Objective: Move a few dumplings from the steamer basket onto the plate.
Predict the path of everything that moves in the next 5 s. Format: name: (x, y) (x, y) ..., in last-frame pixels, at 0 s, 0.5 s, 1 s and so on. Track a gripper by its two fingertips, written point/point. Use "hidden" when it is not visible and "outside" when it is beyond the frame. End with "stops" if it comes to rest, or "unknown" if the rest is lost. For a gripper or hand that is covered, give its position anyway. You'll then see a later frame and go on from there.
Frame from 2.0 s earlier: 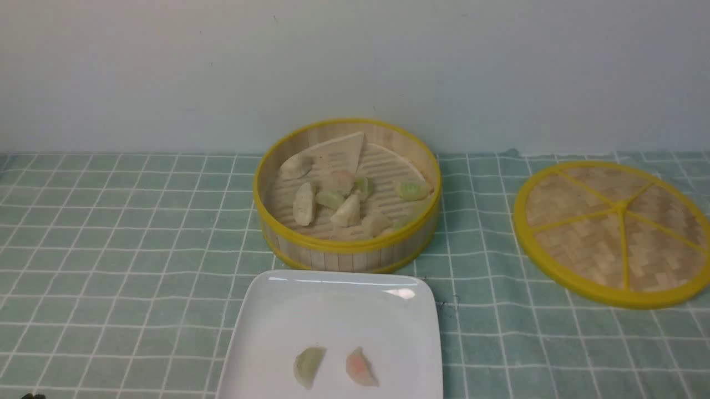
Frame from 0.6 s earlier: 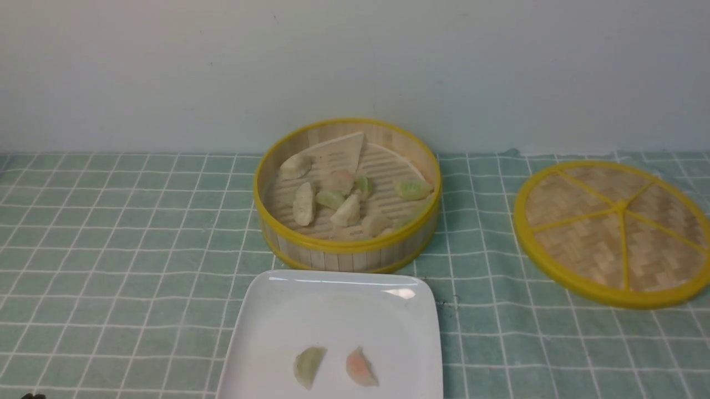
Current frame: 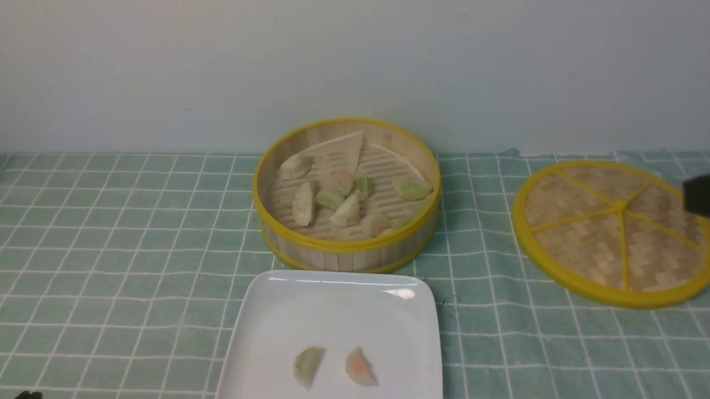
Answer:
green dumpling: (412, 190) (412, 190) (412, 190) (412, 190) (411, 226) (410, 317) (391, 385) (386, 398) stops
robot's left gripper: outside outside (86, 365)/(86, 365) (97, 378)/(97, 378) (97, 377)/(97, 377) (98, 368)/(98, 368) (98, 367)/(98, 367) (98, 370)/(98, 370) (98, 381)/(98, 381) (98, 378)/(98, 378) (106, 307)/(106, 307)
robot's right gripper: (697, 200)/(697, 200) (520, 158)/(520, 157) (402, 172)/(417, 161) (389, 190)/(412, 170) (397, 166)/(409, 159) (377, 276)/(390, 268) (344, 314)/(384, 288) (343, 200)/(380, 182) (351, 226)/(384, 212) (359, 233)/(390, 218) (360, 135)/(388, 123)

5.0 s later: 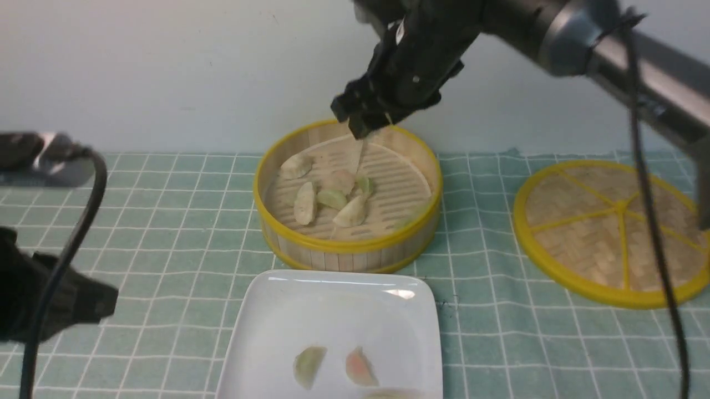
pale pink dumpling: hidden hidden (398, 375) (395, 381) (407, 383) stops
white dumpling: (304, 204) (304, 204) (304, 204) (304, 204) hidden hidden (310, 219) (309, 218) (307, 185) (301, 135) (270, 299)
robot's left gripper: (106, 307)/(106, 307) (230, 203)/(230, 203) (287, 174)/(311, 180) (296, 191)/(322, 200) (308, 183)/(327, 192) (307, 192)/(331, 203) (308, 217)/(339, 229) (306, 207)/(335, 217) (304, 214)/(317, 219) (297, 128)/(312, 133) (271, 286)/(287, 291)
robot's right gripper: (360, 135)/(388, 123) (395, 316)/(422, 299) (394, 362)/(427, 341) (395, 367)/(433, 343) (397, 368)/(435, 343) (398, 372)/(436, 347) (398, 373)/(436, 348) (397, 373)/(435, 348) (397, 373)/(435, 349) (409, 331)/(443, 305) (630, 152)/(636, 148)

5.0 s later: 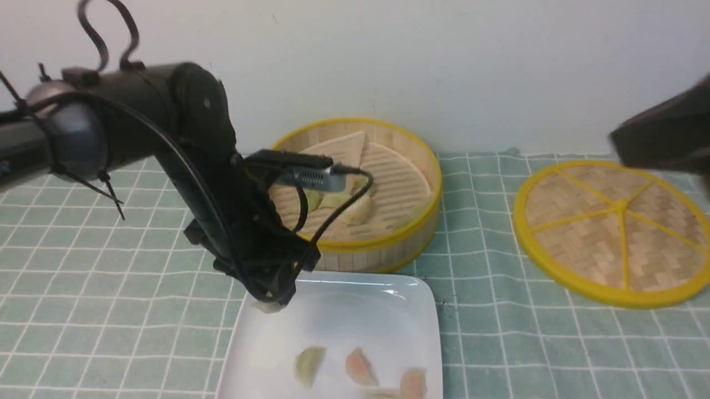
white dumpling: (270, 299) (287, 334) stops
robot's left gripper: (271, 286)/(287, 291) (284, 304)/(318, 318) (255, 176)/(255, 176) outside outside outside outside stops
robot's right gripper: (630, 152)/(636, 148) outside outside outside outside outside outside outside outside outside outside

